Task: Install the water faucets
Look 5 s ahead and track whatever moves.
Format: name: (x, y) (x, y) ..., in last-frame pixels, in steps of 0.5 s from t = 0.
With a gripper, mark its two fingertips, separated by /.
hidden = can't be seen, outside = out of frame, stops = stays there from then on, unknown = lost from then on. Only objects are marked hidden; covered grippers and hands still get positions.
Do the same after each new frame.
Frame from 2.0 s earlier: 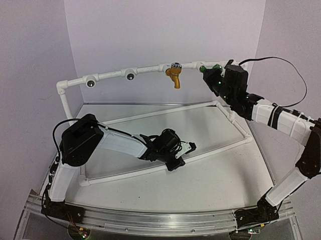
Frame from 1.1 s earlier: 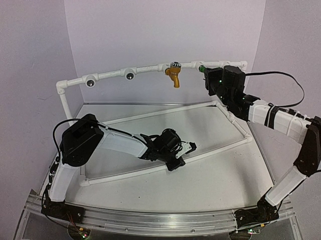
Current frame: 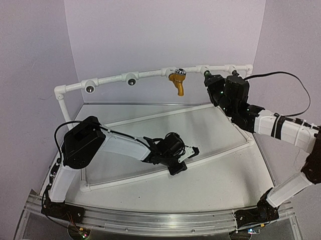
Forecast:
green faucet: (216, 81) (216, 82) hidden hidden (211, 84) (210, 83) (210, 82) (210, 81) (209, 80) stops
right gripper: (208, 76)/(210, 80) (211, 79)/(214, 81) (214, 81)/(217, 79) (214, 83)/(217, 78) (211, 84)/(213, 79) (210, 84)/(212, 79) (210, 83)/(211, 78) (210, 82)/(211, 77) (209, 81)/(212, 77) stops

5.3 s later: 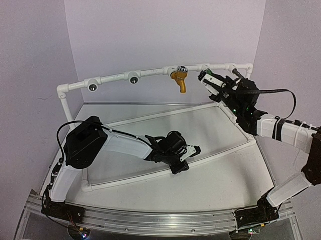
green faucet: (211, 77) hidden (212, 76) (212, 74) (213, 73) (214, 71) (214, 71) (216, 73) (216, 75) stops
right gripper: (209, 79)/(213, 74) (209, 78)/(214, 74) (209, 76)/(214, 74) (210, 77)/(215, 75) (210, 75)/(215, 74) (210, 73)/(215, 72) (210, 72)/(215, 73) (211, 72)/(214, 75) (212, 72)/(213, 77) (215, 72)/(212, 78) (216, 72)/(213, 78)

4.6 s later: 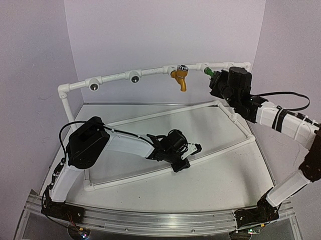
green faucet: (217, 77) (217, 77) (220, 82) (223, 84) (216, 110) (204, 136) (202, 135) (199, 138) (198, 139) (194, 136) hidden
white pipe frame: (157, 125) (157, 125) (158, 127) (159, 128) (159, 130) stops
left gripper: (184, 168)/(181, 163) (184, 168)/(181, 163) (184, 169)/(182, 164) (187, 173)/(183, 166) (191, 168)/(186, 159) (193, 163)/(188, 154) (194, 153)/(190, 147) (191, 151)/(189, 147) (189, 153)/(187, 149) (186, 151)/(185, 147) (189, 163)/(185, 157)
right gripper: (215, 72)/(212, 78) (216, 73)/(213, 79) (218, 77)/(215, 83) (217, 80)/(217, 85) (210, 111)/(211, 112) (198, 143)/(200, 140) (195, 145)/(197, 141) (191, 148)/(194, 141) (190, 149)/(191, 142) (187, 144)/(188, 140) (207, 123)/(208, 119)

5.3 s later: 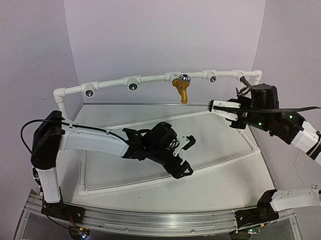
right gripper: (224, 107)/(225, 103) (222, 98)/(223, 93) (219, 89)/(221, 84) (217, 85)/(218, 80) (215, 86)/(217, 81) (216, 86)/(218, 82) (215, 86)/(217, 81) (215, 86)/(217, 81) (215, 85)/(217, 80) stops

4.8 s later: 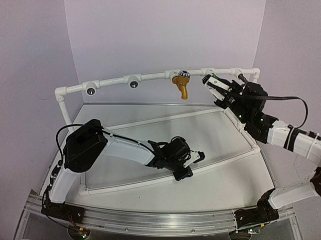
green faucet: (216, 83) hidden (218, 81) (218, 78) (219, 77) (220, 77) (220, 78) (221, 79) (221, 81) (221, 83) (216, 92)
right gripper: (214, 83)/(218, 79) (214, 83)/(218, 80) (214, 83)/(219, 80) (214, 81)/(219, 79) (214, 80)/(219, 79) (214, 79)/(218, 79) (215, 77)/(217, 79) (216, 75)/(216, 80) (217, 76)/(215, 82) (218, 77)/(216, 83) (218, 76)/(217, 85)

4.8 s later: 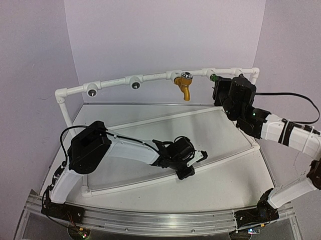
green faucet: (222, 83) (209, 103) (195, 123) (176, 132) (171, 130) (170, 130) (170, 130) hidden (170, 143) (167, 158) (166, 165)
white pipe frame: (159, 131) (160, 132) (160, 133) (160, 134) (155, 128) (149, 125) (145, 124) stops
left gripper: (190, 175)/(187, 169) (190, 176)/(187, 170) (191, 177)/(188, 171) (192, 178)/(189, 172) (183, 172)/(179, 166) (170, 158)/(166, 151) (156, 150)/(151, 143) (145, 147)/(142, 143) (154, 143)/(151, 139) (165, 152)/(163, 144) (166, 154)/(166, 148)
right gripper: (218, 77)/(216, 83) (218, 74)/(217, 87) (219, 71)/(218, 91) (209, 76)/(211, 92) (205, 112)/(208, 111) (183, 131)/(184, 123) (165, 138)/(164, 129) (168, 139)/(169, 133) (171, 151)/(173, 143) (169, 166)/(171, 155) (168, 173)/(169, 161)

